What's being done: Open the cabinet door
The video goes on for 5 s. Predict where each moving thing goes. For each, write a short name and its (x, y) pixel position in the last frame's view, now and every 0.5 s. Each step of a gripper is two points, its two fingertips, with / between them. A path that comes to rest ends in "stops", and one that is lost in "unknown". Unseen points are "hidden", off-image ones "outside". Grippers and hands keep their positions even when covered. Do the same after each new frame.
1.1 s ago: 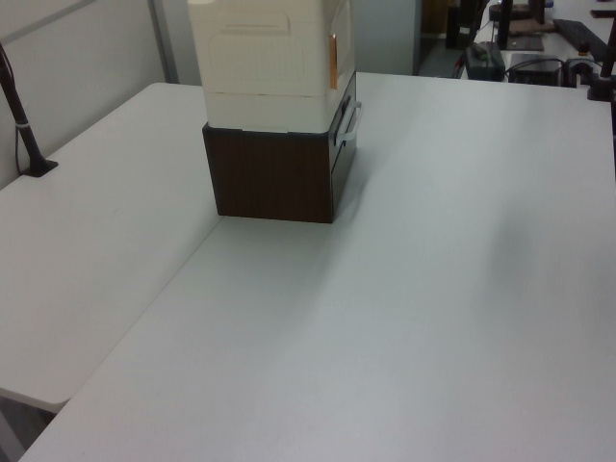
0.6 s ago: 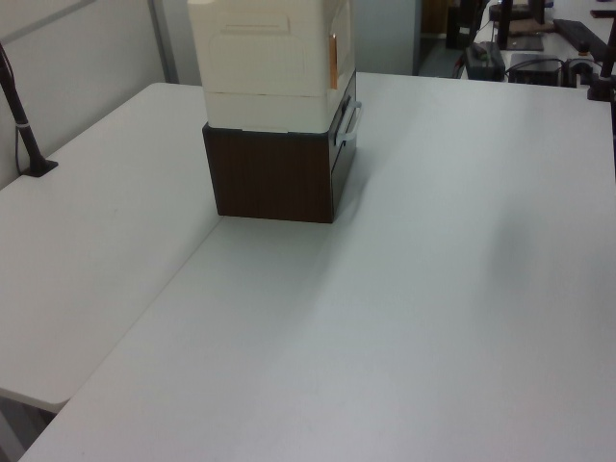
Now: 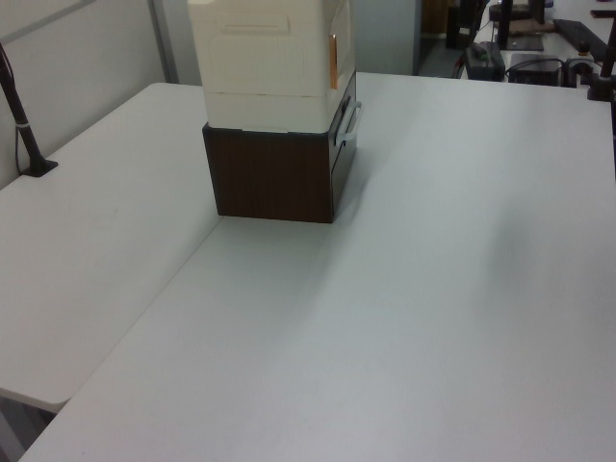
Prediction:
cream cabinet door: (340, 41) (340, 41) (340, 41) (340, 41) (340, 41) (339, 41) (338, 41) (340, 41) (353, 40) (377, 38) (398, 33)
gripper: (473, 33)/(462, 49) (466, 39)/(463, 56) (433, 55)/(430, 64) (378, 46)/(375, 47) (346, 39)/(338, 42) (338, 40)/(331, 44) (330, 45)/(327, 46) (334, 46)/(331, 47) (363, 45)/(361, 47) (412, 36)/(407, 37) (473, 12)/(462, 16)

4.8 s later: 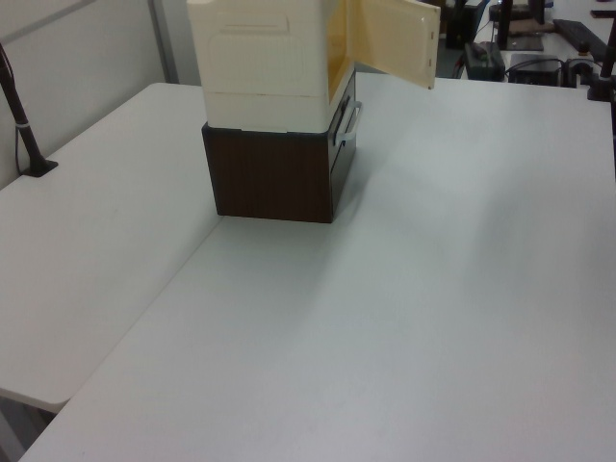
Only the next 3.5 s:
cream cabinet door: (395, 35) (403, 30) (406, 28) (407, 28) (410, 22) stops
gripper: (454, 20)/(446, 23) outside/(491, 4) outside (454, 3)/(435, 7) outside outside (480, 18)/(464, 31) (459, 43)/(444, 58)

